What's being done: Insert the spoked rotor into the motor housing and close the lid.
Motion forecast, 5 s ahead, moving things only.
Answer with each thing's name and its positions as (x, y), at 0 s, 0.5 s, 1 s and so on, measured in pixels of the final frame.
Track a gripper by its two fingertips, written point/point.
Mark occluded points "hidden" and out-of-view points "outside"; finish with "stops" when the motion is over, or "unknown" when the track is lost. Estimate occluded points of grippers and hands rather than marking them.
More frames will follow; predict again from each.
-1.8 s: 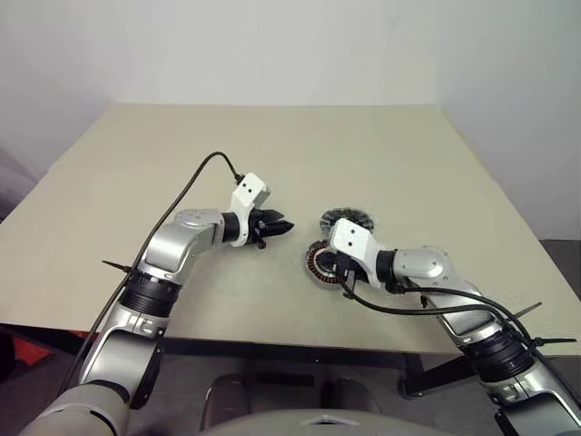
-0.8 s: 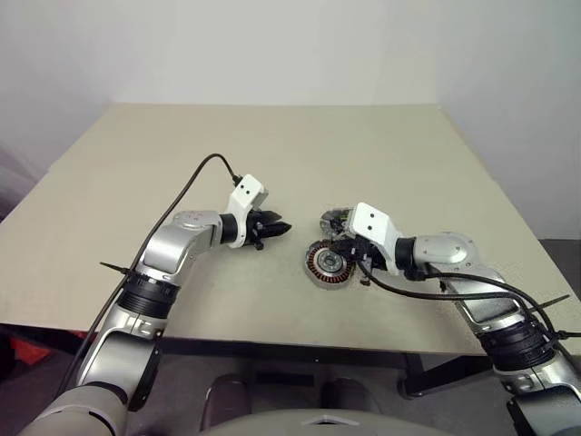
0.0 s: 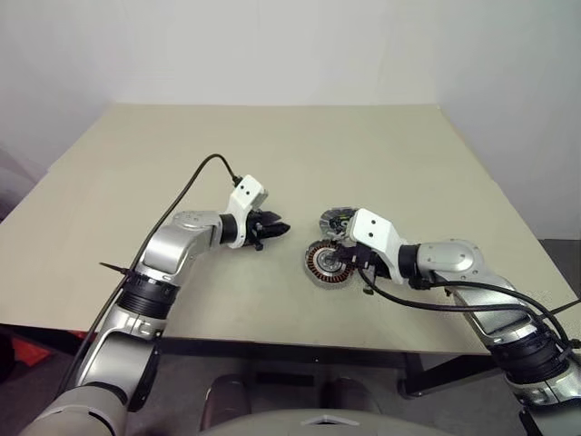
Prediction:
left gripper: (290, 227)/(281, 217) (290, 227)/(280, 217) (289, 227)/(279, 217) (289, 226)/(279, 217) (287, 230)/(278, 221) (288, 231)/(278, 222) (287, 232)/(277, 222) (286, 232)/(276, 223) (285, 233)/(275, 224) (277, 236)/(269, 229) (237, 239)/(230, 234)
right gripper: (331, 255)/(334, 253) (329, 244)/(331, 242) (333, 251)/(335, 248) (338, 257)/(340, 254) (335, 256)/(337, 253) (330, 257)/(332, 253) (327, 257)/(329, 254) (324, 257)/(327, 254) (321, 257)/(324, 254) (347, 260)/(350, 257) (388, 218)/(390, 215)

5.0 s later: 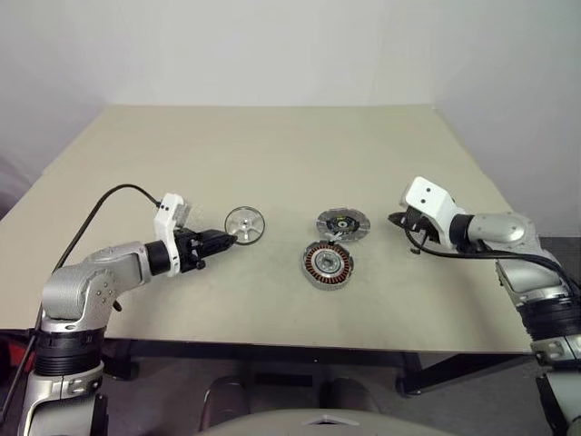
spoked rotor: (245, 225) (245, 225) (242, 224) (241, 223) (244, 221) (248, 221) (256, 224) (265, 233) (303, 251) (328, 257) (333, 258)
left gripper: (237, 239)/(230, 234) (251, 236)/(247, 239) (239, 234)/(236, 237) (237, 231)/(235, 235) (246, 223)/(243, 228) (249, 217)/(246, 223) (253, 226)/(249, 231) (258, 237)/(254, 242) (294, 251)/(290, 255) (319, 255)/(314, 259) (325, 257)/(320, 260)
right gripper: (388, 218)/(390, 215) (382, 209)/(385, 206) (382, 208)/(385, 206) stops

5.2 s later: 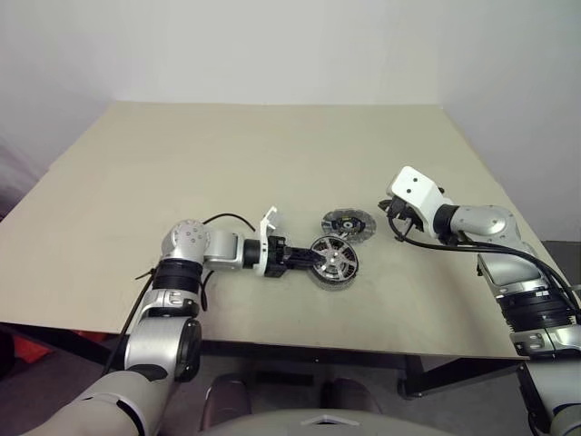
left gripper: (326, 259)/(320, 262) (328, 260)/(322, 263) (323, 253)/(317, 261) (311, 251)/(308, 253) (336, 254)/(331, 256) (336, 255)/(332, 257) (314, 253)/(310, 255) (291, 257)/(289, 259) (290, 257)/(288, 259) (282, 256)/(279, 258) (275, 253)/(272, 255)
right gripper: (379, 205)/(381, 203) (378, 204)/(380, 202) (376, 204)/(379, 202) (371, 205)/(374, 203) (369, 206)/(371, 203) (374, 204)/(377, 201) (388, 198)/(391, 195) (423, 247)/(424, 233) (409, 307)/(391, 280) (369, 289)/(356, 262) (358, 291)/(344, 267)

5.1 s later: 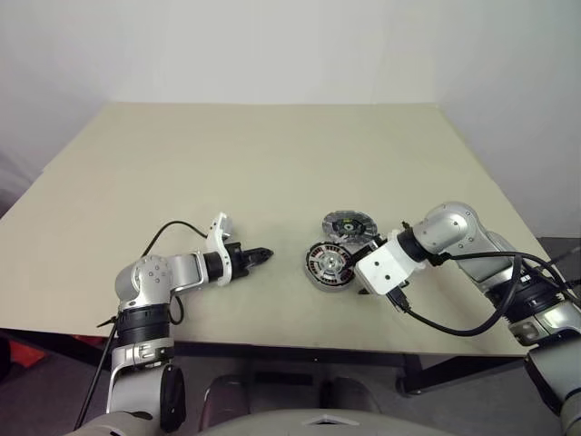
spoked rotor: (330, 264) (328, 263) (327, 262) (328, 255) (320, 245) (302, 244) (295, 252) (286, 256) stops
motor housing with copper coils: (330, 266) (328, 266) (327, 264) (327, 257) (319, 246) (301, 246) (295, 254) (286, 259) stops
round grey motor lid: (350, 227) (348, 227) (347, 225) (355, 223) (351, 225) (326, 229) (321, 233) (311, 232) stops
left gripper: (273, 253)/(271, 254) (272, 251)/(270, 253) (269, 248)/(266, 250) (266, 244)/(263, 246) (266, 240)/(263, 242) (268, 241)/(265, 243) (269, 248)/(266, 250) (271, 259)/(268, 261) (294, 259)/(290, 261) (305, 269)/(301, 270) (300, 284)/(296, 285)
right gripper: (358, 292)/(343, 269) (360, 294)/(345, 271) (352, 282)/(345, 266) (347, 273)/(346, 258) (339, 263)/(340, 251) (329, 254)/(329, 248) (331, 250)/(331, 245) (327, 247)/(328, 243) (327, 247)/(328, 243) (325, 245)/(326, 242) (321, 241)/(322, 238)

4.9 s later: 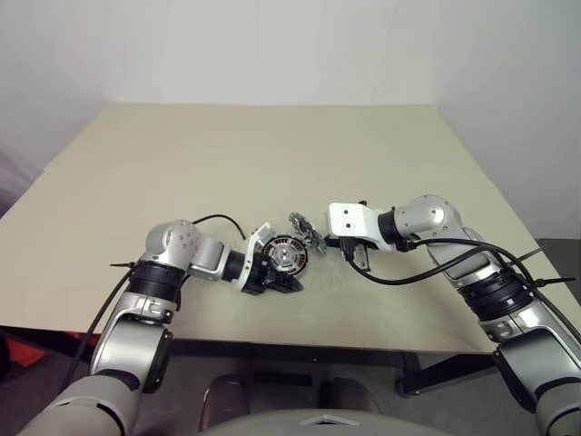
spoked rotor: (284, 255) (281, 247) (280, 243) (276, 244) (275, 244) hidden hidden hidden hidden hidden hidden
motor housing with copper coils: (284, 258) (281, 250) stops
round grey motor lid: (308, 233) (306, 231) (304, 230) (296, 233) (282, 238) (278, 247) stops
left gripper: (303, 287)/(300, 288) (287, 273)/(283, 274) (273, 264)/(271, 266) (264, 270)/(261, 271) (251, 259)/(248, 261) (218, 212)/(215, 213) (220, 187)/(217, 190) (239, 223)/(236, 224) (237, 223)/(234, 225) (241, 230)/(237, 230) (241, 230)/(237, 230)
right gripper: (322, 242)/(323, 238) (317, 239)/(319, 236) (315, 237)/(317, 234) (308, 234)/(310, 231) (283, 225)/(285, 222) (258, 233)/(261, 230) (264, 226)/(267, 223) (275, 200)/(277, 197) (284, 209)/(286, 206) (286, 226)/(289, 223) (271, 255)/(281, 223)

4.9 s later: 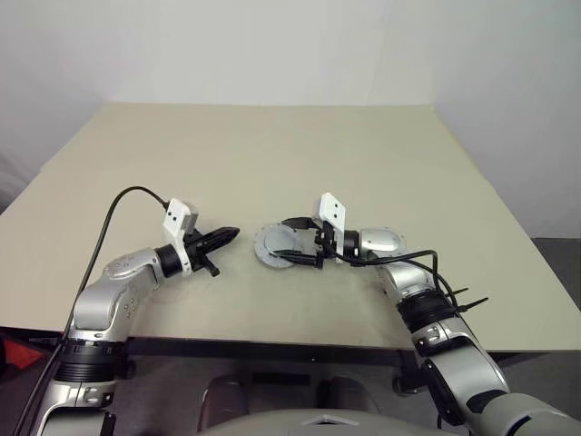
left gripper: (241, 230)/(237, 230) (241, 231)/(238, 231) (239, 230)/(235, 230) (231, 229)/(228, 229) (227, 226)/(224, 226) (226, 227)/(223, 227) (225, 227)/(221, 227) (226, 229)/(222, 229) (229, 229)/(225, 229) (236, 226)/(233, 226) (256, 223)/(252, 223)
right gripper: (271, 253)/(281, 223) (269, 260)/(277, 225) (266, 258)/(275, 223) (265, 255)/(273, 223) (265, 254)/(273, 224) (261, 250)/(269, 222) (258, 246)/(267, 219) (259, 247)/(268, 219) stops

